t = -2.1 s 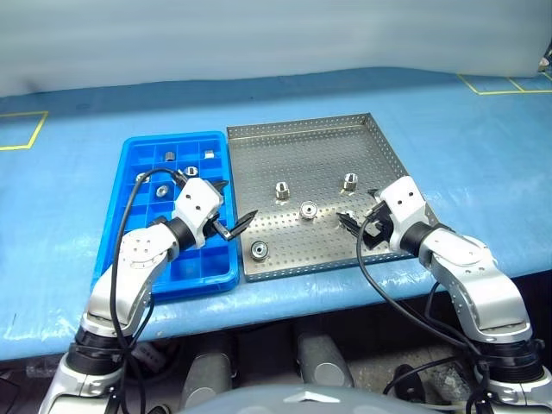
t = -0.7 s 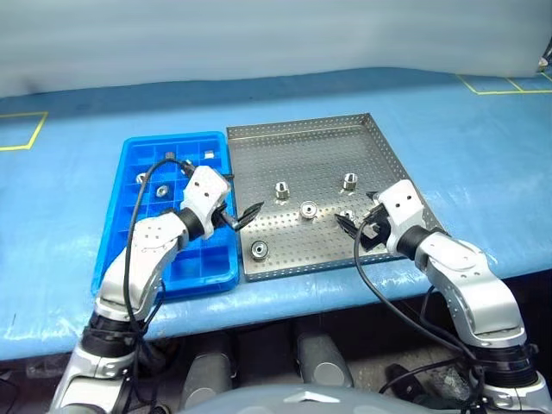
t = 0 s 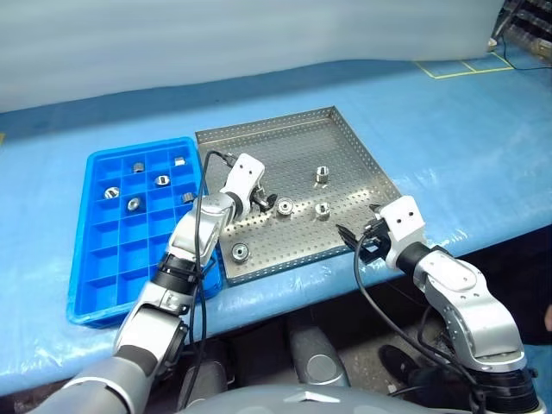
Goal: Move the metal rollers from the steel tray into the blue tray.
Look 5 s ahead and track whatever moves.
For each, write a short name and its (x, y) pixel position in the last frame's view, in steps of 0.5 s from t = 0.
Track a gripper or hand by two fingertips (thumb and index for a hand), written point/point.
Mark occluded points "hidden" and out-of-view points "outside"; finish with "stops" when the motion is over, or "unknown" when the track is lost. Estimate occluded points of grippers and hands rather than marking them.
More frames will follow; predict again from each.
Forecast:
shiny metal roller: (256, 188) hidden (253, 192) (238, 184) (194, 179) (143, 196) (145, 210) (132, 219) (100, 240) (84, 253) (84, 253)
shiny metal roller: (285, 206) (277, 205) (276, 205) (277, 205) (291, 206) (314, 209) (319, 210) (307, 209) (282, 205) (273, 203) (258, 188)
shiny metal roller: (240, 252) (232, 254) (231, 254) (232, 254) (243, 252) (263, 249) (267, 249) (258, 250) (235, 254) (224, 257) (223, 257)
shiny metal roller: (323, 210) (312, 208) (311, 208) (313, 208) (315, 209) hidden hidden (345, 218) (318, 209) (305, 205) (303, 205)
shiny metal roller: (323, 174) (311, 173) (310, 173) (311, 173) (327, 176) (355, 183) (360, 184) (347, 181) (314, 174) (298, 172) hidden
dark metal roller: (374, 227) (366, 222) (364, 222) (364, 222) hidden (407, 242) (411, 245) (407, 242) hidden (355, 217) (354, 216)
left gripper: (251, 176)/(277, 196) (245, 183)/(267, 196) (245, 188)/(262, 194) (234, 179)/(251, 186) (191, 175)/(210, 180) (135, 190)/(156, 193) (160, 192)/(190, 198) (274, 184)/(294, 206) (271, 193)/(293, 212) (265, 195)/(288, 213) (261, 194)/(285, 212)
right gripper: (336, 225)/(369, 205) (341, 222)/(376, 205) (334, 221)/(368, 202) (306, 228)/(335, 204) (276, 238)/(299, 208) (268, 236)/(290, 206) (279, 233)/(302, 205) (314, 239)/(340, 214) (315, 240)/(345, 216) (314, 237)/(345, 214) (311, 233)/(342, 209)
human hand: (548, 328)/(550, 321) (537, 305)/(546, 303) (537, 308)/(545, 307) (542, 324)/(549, 320) (517, 323)/(528, 322) (483, 303)/(493, 303) (476, 288)/(491, 281) (432, 252)/(439, 253) (288, 179)/(282, 172) (277, 186)/(265, 180) (265, 185)/(251, 181)

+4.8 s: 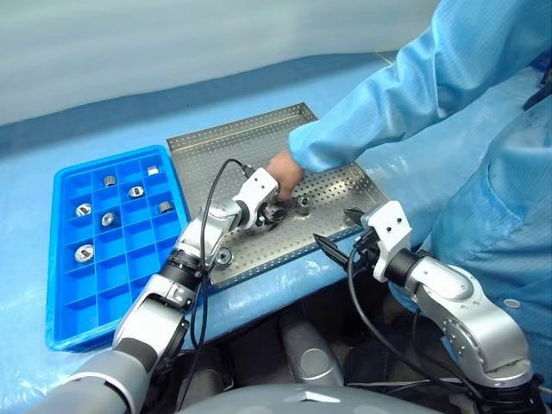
shiny metal roller: (84, 253) (85, 252) (88, 251) (89, 249) (90, 248) (90, 248) hidden hidden (156, 208) (155, 205) (184, 194)
shiny metal roller: (275, 203) (241, 173) hidden (225, 194) (225, 194) (224, 193) (221, 192) (172, 214) (143, 239) hidden hidden
shiny metal roller: (223, 257) (224, 256) (225, 256) (227, 255) (228, 255) (228, 255) (231, 254) (251, 251) (268, 250) (275, 249) (266, 249)
shiny metal roller: (304, 204) (303, 205) (306, 205) (308, 206) (308, 206) (308, 206) (313, 207) (338, 213) (359, 222) (367, 225) (356, 222)
shiny metal roller: hidden (299, 171) (302, 171) (304, 171) (304, 171) (304, 171) (309, 172) (337, 178) (361, 185) (370, 189) (358, 185)
dark metal roller: (354, 216) (354, 216) hidden hidden hidden hidden (366, 222) (390, 234) (413, 248) (421, 253) (411, 247)
left gripper: (263, 195)/(286, 213) (256, 191)/(281, 208) (243, 177)/(270, 194) (224, 180)/(248, 195) (217, 188)/(236, 199) (218, 189)/(235, 197) (217, 185)/(235, 197) (170, 207)/(188, 219) (139, 234)/(159, 243) (137, 228)/(168, 242) (181, 214)/(211, 232)
right gripper: (312, 235)/(343, 210) (309, 232)/(340, 208) (308, 232)/(337, 209) (296, 234)/(324, 208) (286, 234)/(313, 207) (282, 233)/(308, 205) (268, 247)/(288, 216) (256, 256)/(273, 223) (254, 256)/(271, 222) (256, 252)/(273, 218) (266, 248)/(287, 217)
human hand: (283, 200)/(270, 195) (269, 173)/(258, 170) (380, 186)/(384, 188) (439, 203)/(439, 202) (450, 211)/(441, 207) (452, 213)/(440, 207) (457, 216)/(446, 210) (490, 241)/(479, 235) (313, 212)/(306, 204) (180, 201)/(174, 192) (214, 195)/(210, 186)

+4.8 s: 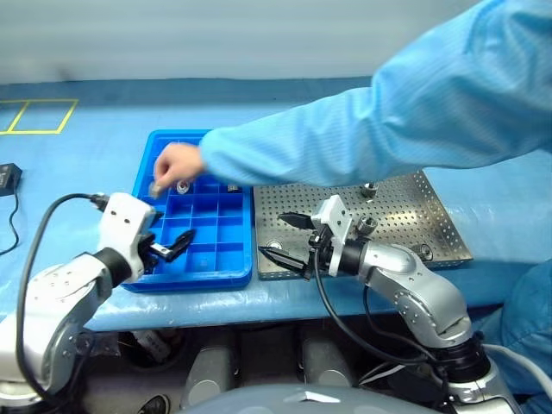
shiny metal roller: (156, 189) (227, 202) (280, 213) (266, 212) (264, 210) (266, 210) (273, 210) (291, 211) (307, 213) hidden (288, 211)
shiny metal roller: hidden hidden hidden hidden hidden hidden hidden (109, 290) (127, 273) (129, 272) (105, 295)
shiny metal roller: (274, 248) (255, 251) (236, 253) (225, 256) (223, 255) (224, 234) (198, 218) (148, 216) (138, 216) (139, 216) (110, 237)
shiny metal roller: (366, 225) (342, 217) (320, 210) (306, 207) (304, 207) (306, 207) (312, 208) (332, 214) (353, 220) (358, 223) hidden
shiny metal roller: (369, 188) (342, 180) (317, 174) (302, 171) (299, 171) (300, 171) (308, 172) (331, 177) (354, 183) (355, 184) (327, 177)
dark metal roller: (421, 253) (396, 238) (376, 227) hidden hidden hidden (364, 221) (384, 233) (406, 244) (407, 244) (399, 239)
left gripper: (163, 213)/(195, 230) (209, 216)/(234, 235) (241, 223)/(260, 243) (223, 241)/(235, 259) (219, 247)/(228, 266) (222, 225)/(231, 242) (196, 210)/(208, 224) (143, 209)/(160, 220) (129, 207)/(155, 213) (189, 191)/(219, 200) (271, 184)/(293, 204)
right gripper: (258, 248)/(278, 216) (279, 248)/(301, 218) (294, 248)/(320, 220) (290, 245)/(319, 218) (289, 242)/(317, 215) (279, 243)/(305, 215) (266, 246)/(289, 216) (255, 248)/(277, 216) (254, 247)/(276, 215) (267, 246)/(290, 215) (289, 243)/(315, 214)
human hand: (158, 190)/(155, 180) (299, 204)/(293, 195) (417, 221)/(412, 212) (437, 241)/(449, 233) (435, 241)/(448, 233) (469, 284)/(470, 276) (490, 309)/(483, 302) outside outside outside outside

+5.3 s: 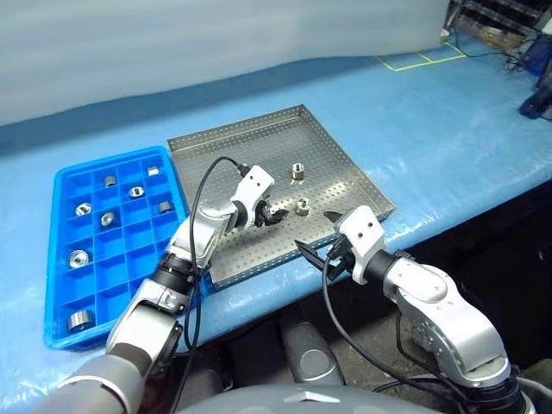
shiny metal roller: (263, 209) (254, 211) (252, 204) (165, 204) (160, 229) (171, 239) (139, 255) (101, 285) (99, 288) (121, 269) hidden
shiny metal roller: (80, 320) (78, 324) (84, 317) (104, 296) (129, 273) hidden (107, 294) (74, 334) (72, 337) (92, 312) hidden
shiny metal roller: (78, 259) (74, 262) (81, 256) hidden hidden (144, 215) (113, 235) (68, 270) (66, 273) (91, 251) hidden
shiny metal roller: (303, 206) (299, 205) (307, 207) (331, 212) (357, 223) (359, 223) (334, 214) (296, 206) (291, 206) (307, 210) (303, 202)
shiny metal roller: (298, 171) (294, 171) (302, 172) (328, 176) (359, 185) (361, 185) (331, 177) (290, 171) (287, 172) (312, 174) hidden
dark metal roller: hidden hidden (359, 218) (381, 230) (411, 248) (413, 248) (386, 231) hidden hidden (373, 225) (375, 226)
left gripper: (267, 193)/(289, 212) (250, 205)/(266, 217) (249, 198)/(267, 208) (162, 198)/(180, 210) (157, 222)/(176, 234) (218, 179)/(242, 198) (286, 176)/(310, 191) (290, 177)/(309, 195) (273, 168)/(294, 185) (257, 168)/(280, 185) (225, 174)/(249, 194)
right gripper: (294, 241)/(323, 213) (289, 237)/(318, 210) (272, 242)/(297, 213) (255, 253)/(274, 219) (261, 249)/(282, 218) (273, 245)/(294, 215) (305, 243)/(329, 219) (307, 229)/(336, 209) (303, 208)/(329, 200) (298, 209)/(318, 199) (287, 197)/(305, 190)

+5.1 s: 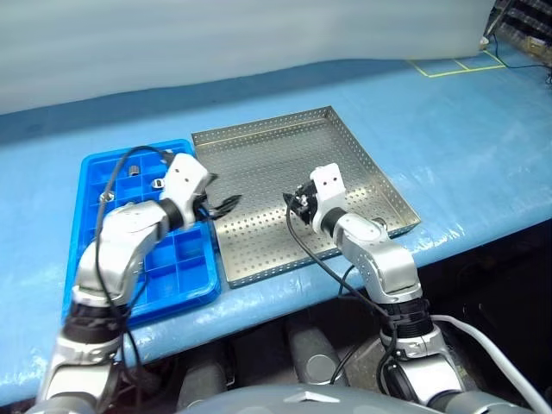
shiny metal roller: hidden (156, 246) (175, 235) (173, 231) (174, 231) (177, 231) (180, 230) hidden hidden (136, 254) (133, 256)
shiny metal roller: hidden (123, 280) (143, 267) hidden hidden hidden hidden hidden (114, 281) (100, 295) (96, 300)
shiny metal roller: hidden hidden (152, 211) (148, 212) (147, 212) (150, 210) (154, 209) (143, 215) (123, 225) (105, 235) (100, 239)
shiny metal roller: (301, 200) (223, 195) (219, 203) (219, 199) (216, 197) (215, 199) (212, 203) hidden hidden hidden (160, 224)
shiny metal roller: hidden (353, 184) (372, 191) (367, 189) (367, 189) (371, 191) (376, 193) hidden hidden (328, 175) (322, 176)
dark metal roller: (376, 227) (405, 244) (423, 256) (417, 254) (417, 254) (421, 258) (425, 261) hidden hidden hidden hidden
left gripper: (217, 176)/(241, 196) (147, 191)/(180, 210) (150, 210)/(182, 225) (157, 209)/(188, 223) (152, 218)/(186, 231) (151, 224)/(185, 235) (150, 228)/(185, 239) (187, 203)/(218, 216) (238, 171)/(265, 187) (251, 172)/(276, 189) (249, 176)/(274, 193)
right gripper: (284, 194)/(303, 188) (208, 195)/(223, 185) (201, 203)/(218, 192) (202, 198)/(218, 189) (198, 197)/(216, 187) (198, 199)/(214, 189) (196, 201)/(213, 189) (242, 189)/(266, 176) (307, 172)/(336, 162) (313, 172)/(341, 164) (311, 179)/(330, 172)

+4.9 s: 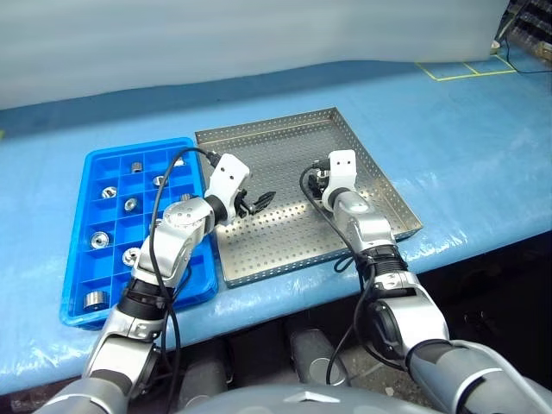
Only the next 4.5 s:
shiny metal roller: (132, 257) (135, 255) (143, 251) (155, 243) (165, 235) (142, 247) (107, 273) (109, 273) (117, 267) (122, 263)
shiny metal roller: (96, 300) (97, 298) hidden (112, 284) hidden (106, 286) (74, 323) (76, 321) (84, 313) (87, 309)
shiny metal roller: (99, 240) (101, 239) hidden (122, 226) hidden (115, 229) (74, 260) (76, 258) (85, 251) (91, 248)
shiny metal roller: (160, 224) (159, 224) hidden (182, 215) (198, 208) (174, 216) (138, 235) (140, 234) (148, 229) (153, 227)
shiny metal roller: (323, 176) (294, 184) (229, 216) (190, 251) (195, 263) hidden hidden hidden hidden hidden
dark metal roller: hidden hidden (386, 236) (399, 246) (410, 254) hidden (354, 222) (357, 221) (365, 222) (367, 221)
left gripper: (251, 175)/(276, 191) (224, 184)/(250, 201) (171, 200)/(198, 218) (147, 212)/(175, 228) (172, 212)/(198, 229) (273, 206)/(293, 229) (282, 215)/(304, 239) (278, 221)/(300, 243) stops
right gripper: (310, 179)/(330, 173) (284, 188)/(301, 178) (216, 226)/(232, 209) (181, 251)/(199, 228) (195, 231)/(218, 204) (327, 224)/(354, 203) (352, 224)/(368, 199) (349, 224)/(366, 203) (347, 224)/(367, 210) (356, 228)/(371, 212)

